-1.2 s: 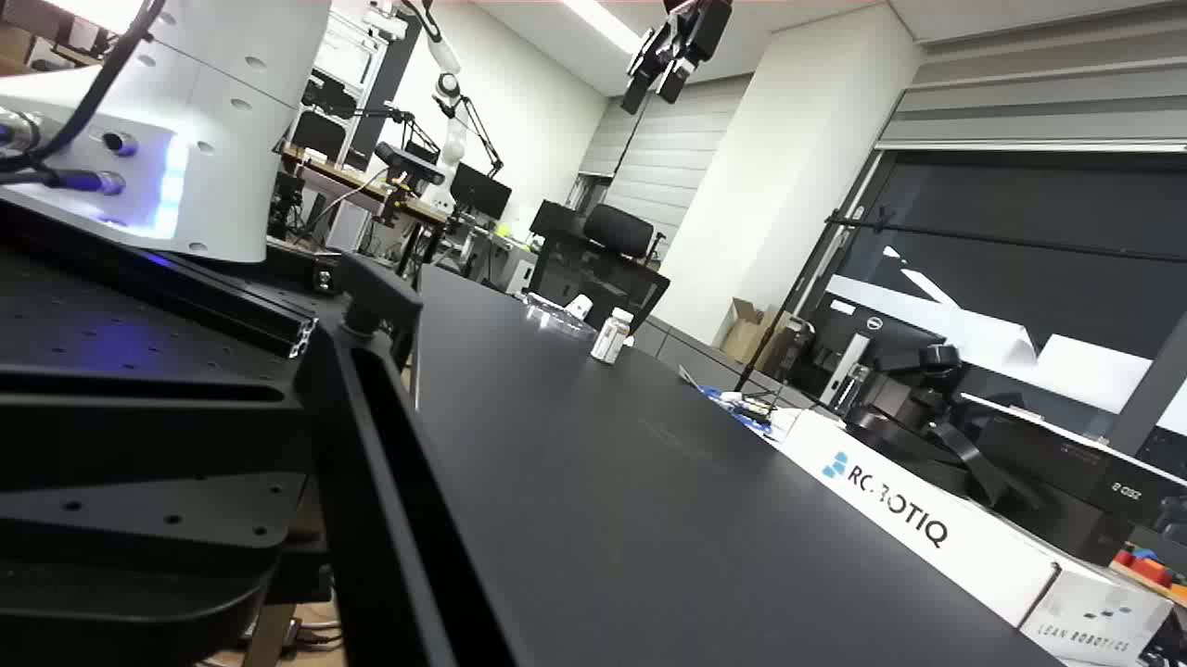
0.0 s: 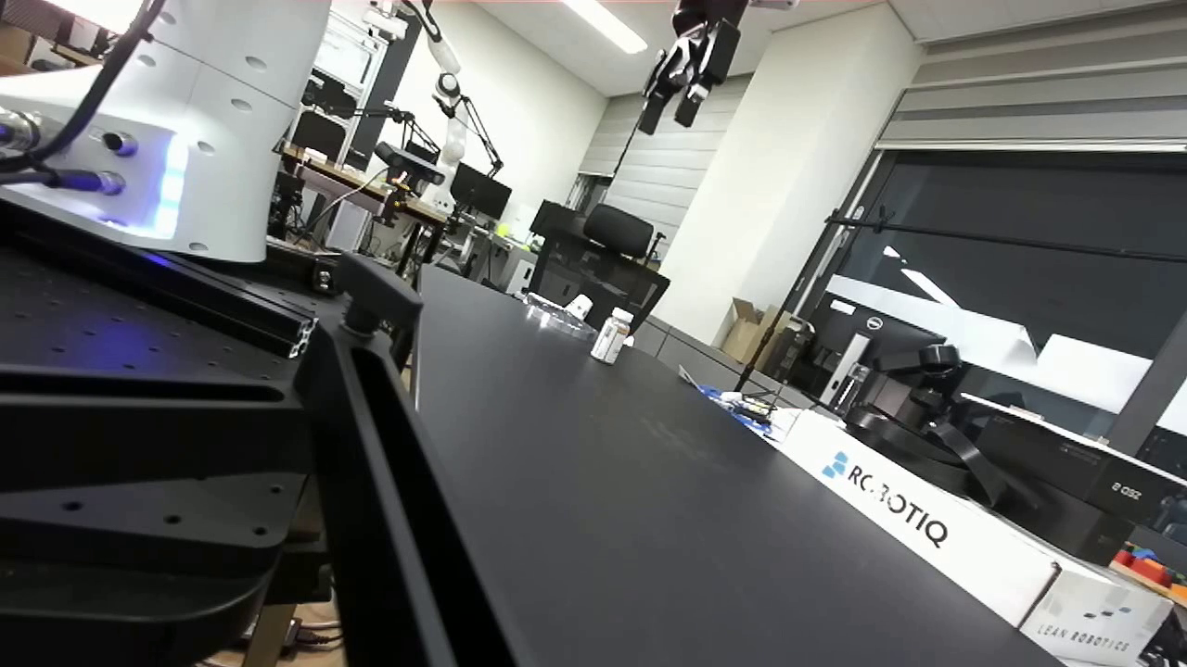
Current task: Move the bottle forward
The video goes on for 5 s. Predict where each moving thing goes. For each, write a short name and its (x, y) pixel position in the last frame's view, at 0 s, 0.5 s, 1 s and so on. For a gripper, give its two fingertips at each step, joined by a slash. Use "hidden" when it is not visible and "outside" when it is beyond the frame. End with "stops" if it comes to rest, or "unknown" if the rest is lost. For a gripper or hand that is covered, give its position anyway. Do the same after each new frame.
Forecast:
small white bottle: (612, 335) (612, 335) (612, 335) (612, 335) (612, 335) (612, 335) (612, 335) (613, 332) (621, 311) (632, 268) (605, 253)
gripper: (682, 126)/(648, 134) (700, 185)/(675, 188) (695, 213)/(691, 216) (657, 239)/(660, 241) (640, 280)/(642, 280) (628, 305)/(631, 303) (624, 321)/(625, 317) (622, 332)/(622, 328) (632, 308)/(631, 306) (650, 259)/(644, 259) (620, 243)/(615, 243)

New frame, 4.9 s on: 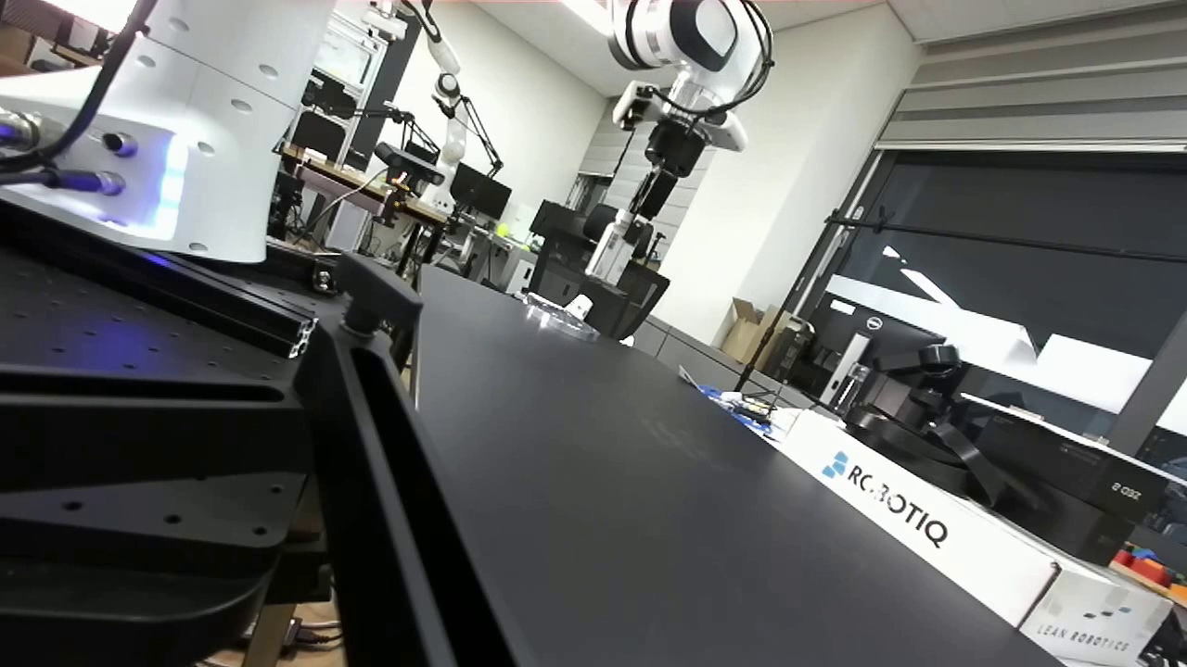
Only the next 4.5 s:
small white bottle: (614, 250) (550, 271) (529, 277) (502, 266) (495, 262) (512, 274) (553, 309) (552, 321) (551, 333) (551, 341)
gripper: (630, 243)/(624, 243) (569, 263)/(566, 263) (548, 271)/(548, 270) (517, 258)/(519, 259) (513, 255)/(516, 256) (531, 269)/(534, 268) (568, 307)/(571, 302) (567, 330)/(572, 324) (563, 324)/(570, 316) (535, 264)/(543, 267)

